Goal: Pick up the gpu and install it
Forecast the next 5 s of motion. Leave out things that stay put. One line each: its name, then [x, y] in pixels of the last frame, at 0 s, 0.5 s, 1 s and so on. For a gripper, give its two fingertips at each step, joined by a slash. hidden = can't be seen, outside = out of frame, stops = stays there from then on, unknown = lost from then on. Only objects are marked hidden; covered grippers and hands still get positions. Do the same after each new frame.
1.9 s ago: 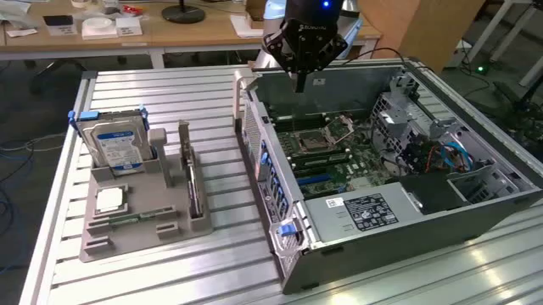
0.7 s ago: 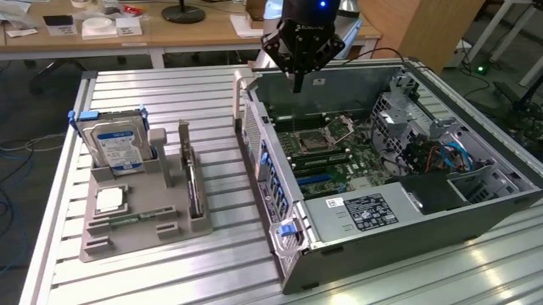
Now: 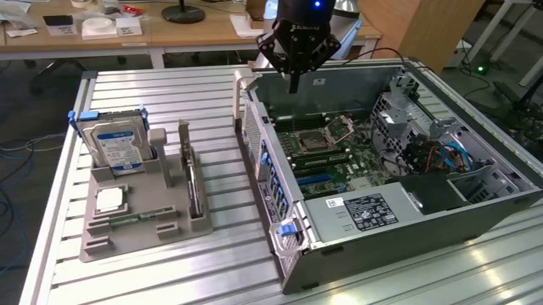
gripper: [291, 92]/[290, 92] [287, 92]/[287, 92] [284, 93]/[284, 93] [281, 93]/[280, 93] [278, 93]/[277, 93] [275, 94]/[274, 94] [272, 94]/[272, 94] [269, 94]/[269, 94] [266, 94]/[266, 95] [263, 95]/[263, 95] [259, 95]/[259, 95]

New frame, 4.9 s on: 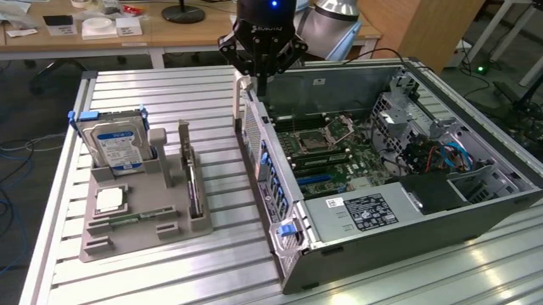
gripper: [260, 95]/[259, 95] [256, 96]/[255, 96] [251, 96]/[251, 96] [247, 97]/[246, 97] [243, 97]/[242, 97] [239, 98]/[238, 98] [235, 98]/[234, 98] [230, 99]/[230, 99] [224, 100]/[224, 100] [220, 101]/[220, 101] [217, 101]/[217, 101]

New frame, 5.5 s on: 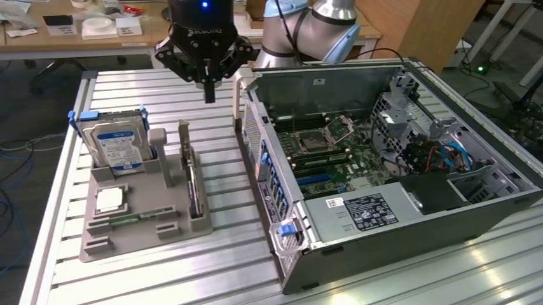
gripper: [211, 102]/[210, 102] [205, 103]/[204, 103] [200, 104]/[199, 104] [194, 105]/[193, 105] [186, 106]/[185, 106] [177, 107]/[177, 107] [171, 108]/[170, 108] stops

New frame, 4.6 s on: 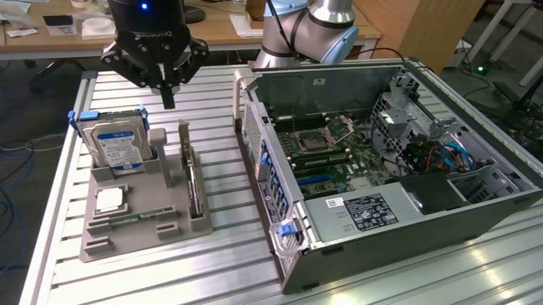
gripper: [170, 108]/[169, 108] [170, 108]/[169, 108] [175, 107]/[164, 109] [181, 106]/[157, 109] [188, 104]/[150, 108] [190, 108]/[148, 113] [191, 112]/[149, 117] [191, 116]/[150, 122] [192, 121]/[151, 127] [192, 127]/[153, 133] [193, 132]/[154, 138]

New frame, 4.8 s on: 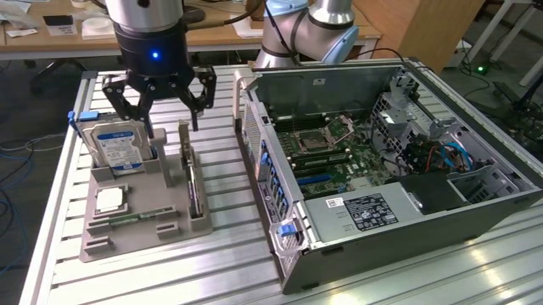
gripper: [193, 130]/[153, 136] [193, 134]/[154, 141] [194, 139]/[155, 145] [194, 142]/[156, 148] [195, 145]/[157, 151] [196, 149]/[158, 155] [196, 152]/[159, 159] [197, 156]/[160, 163] [198, 160]/[161, 166] [199, 163]/[163, 169] [201, 166]/[165, 172]

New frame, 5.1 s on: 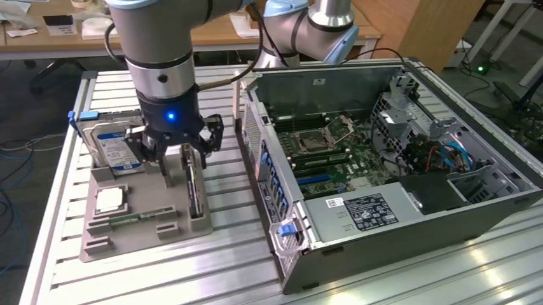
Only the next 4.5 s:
gripper: [201, 167]/[166, 173] [203, 170]/[168, 176] [203, 173]/[169, 179] [204, 176]/[170, 182] [206, 179]/[172, 184] [206, 182]/[173, 187] [207, 185]/[174, 190] [207, 187]/[175, 192] stops

